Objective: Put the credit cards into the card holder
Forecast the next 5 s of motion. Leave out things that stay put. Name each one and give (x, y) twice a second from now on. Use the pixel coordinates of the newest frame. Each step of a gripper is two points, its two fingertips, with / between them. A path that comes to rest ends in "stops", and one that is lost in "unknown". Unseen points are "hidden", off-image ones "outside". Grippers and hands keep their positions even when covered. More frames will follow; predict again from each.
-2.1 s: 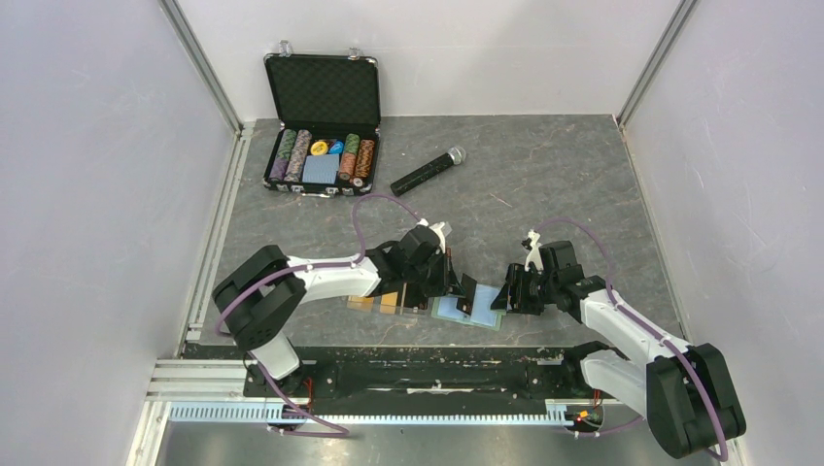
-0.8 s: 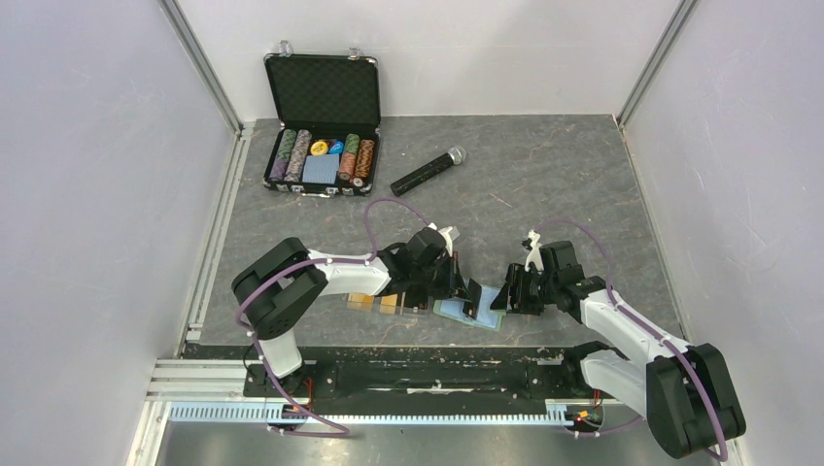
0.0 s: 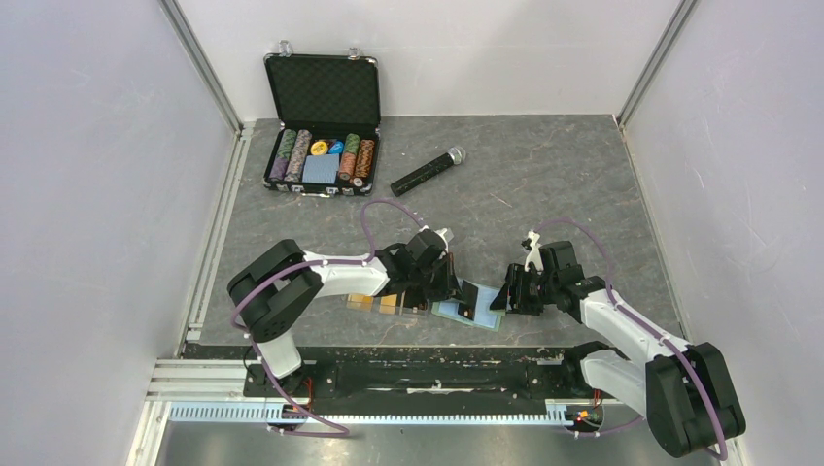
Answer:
robot's left gripper: (465, 300)/(465, 300) (469, 300)/(469, 300) (472, 303)/(473, 303) (461, 305)/(474, 308) (454, 307)/(467, 311) (469, 310)/(479, 313) (473, 310)/(485, 313) (430, 256)/(442, 253) (359, 264)/(376, 259) (344, 282)/(359, 281) (371, 299)/(378, 297)
robot's right gripper: (491, 306)/(503, 309) (490, 307)/(502, 309) (490, 306)/(502, 308) (490, 306)/(501, 308) (489, 306)/(501, 308) (489, 306)/(501, 308) (491, 306)/(502, 308) (485, 280)/(497, 281) (443, 287)/(457, 286) (418, 291)/(432, 292) (409, 270)/(423, 271)

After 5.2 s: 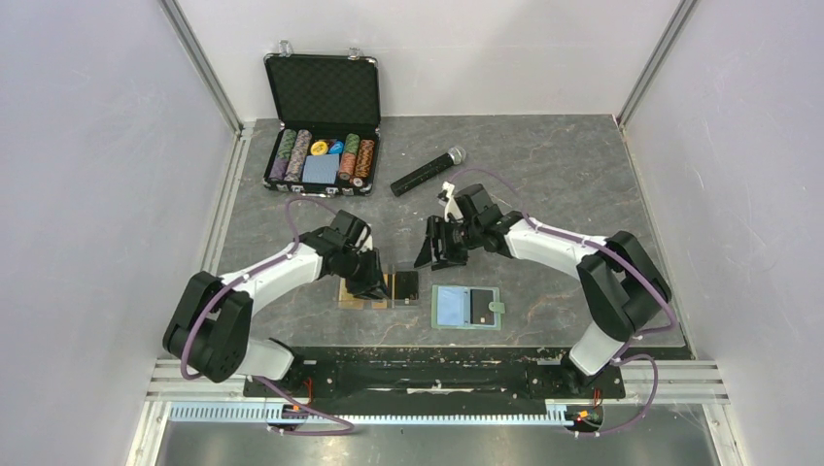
black credit card: (482, 306) (487, 307) (500, 309) stops
orange credit card: (353, 287) (366, 289) (379, 291) stops
green card holder with blue pockets: (466, 308) (472, 308) (486, 309) stops
clear tray with card stacks: (380, 288) (394, 289) (408, 289) stops
robot's left gripper: (383, 298)/(390, 297) (423, 299)/(428, 298) (445, 291)/(452, 290) (394, 257)/(403, 250) (352, 275)/(364, 270) (364, 297)/(370, 295) (371, 301)/(373, 300) stops
robot's right gripper: (416, 265)/(431, 267) (432, 266)/(447, 267) (447, 263)/(463, 263) (423, 268)/(441, 266) (391, 286)/(408, 282) (382, 298)/(397, 294) (392, 295)/(392, 295) (392, 293)/(392, 293) (379, 291)/(384, 289) (384, 295)/(400, 288) (395, 296)/(395, 296)

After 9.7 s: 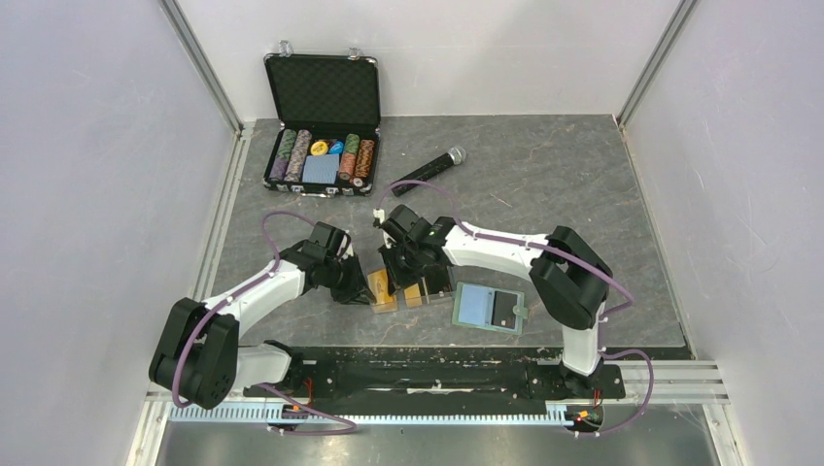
robot's left gripper: (372, 301)/(374, 300) (372, 301)/(374, 300) (372, 301)/(374, 300) (368, 302)/(369, 301) (368, 302)/(369, 302) (368, 302)/(369, 302) (368, 302)/(369, 302) (367, 302)/(368, 302) (361, 276)/(364, 275) (367, 285)/(367, 285) (370, 295)/(370, 295)
robot's right gripper: (390, 292)/(390, 292) (376, 288)/(381, 287) (381, 290)/(381, 290) (384, 299)/(388, 299) (373, 293)/(379, 292) (374, 292)/(376, 291) (386, 293)/(398, 290) stops

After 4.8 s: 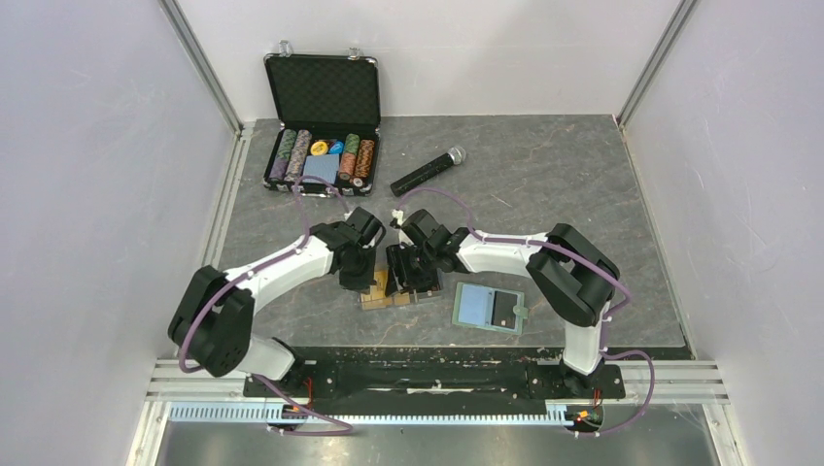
robot's left gripper: (368, 291)/(368, 291) (372, 296)/(372, 296) (372, 297)/(373, 297) (372, 293)/(374, 293) (366, 271)/(372, 270) (368, 275)/(369, 275) (372, 292)/(372, 292) stops
robot's right gripper: (388, 293)/(400, 290) (390, 292)/(392, 291) (390, 290)/(390, 290) (382, 290)/(382, 290) (373, 292)/(376, 293) (384, 285)/(397, 285) (385, 286)/(396, 286) (386, 286)/(395, 286) (387, 293)/(394, 292) (390, 293)/(390, 293) (398, 288)/(398, 288)

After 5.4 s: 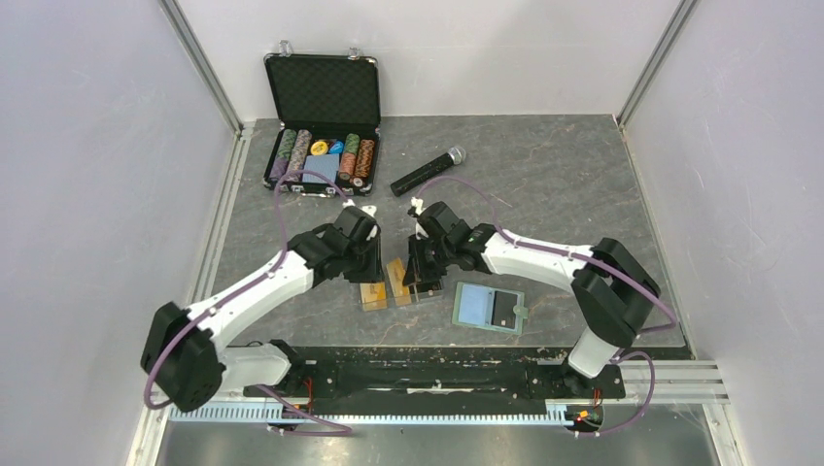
orange credit card: (398, 277) (423, 261) (485, 270) (500, 302) (494, 311) (492, 308) (492, 306) (489, 305) (485, 304) (478, 304) (470, 303)
robot's left gripper: (378, 278)/(383, 278) (395, 265)/(399, 265) (436, 282)/(437, 282) (466, 306)/(466, 306) (452, 314)/(452, 314) stops
robot's right gripper: (405, 282)/(405, 282) (430, 266)/(430, 266) (495, 276)/(495, 276) (505, 308)/(505, 308) (500, 316)/(500, 316) (498, 311)/(498, 311) (498, 308)/(498, 308) (495, 312)/(495, 312) (493, 311)/(493, 311) (484, 311)/(484, 311) (472, 309)/(475, 310)

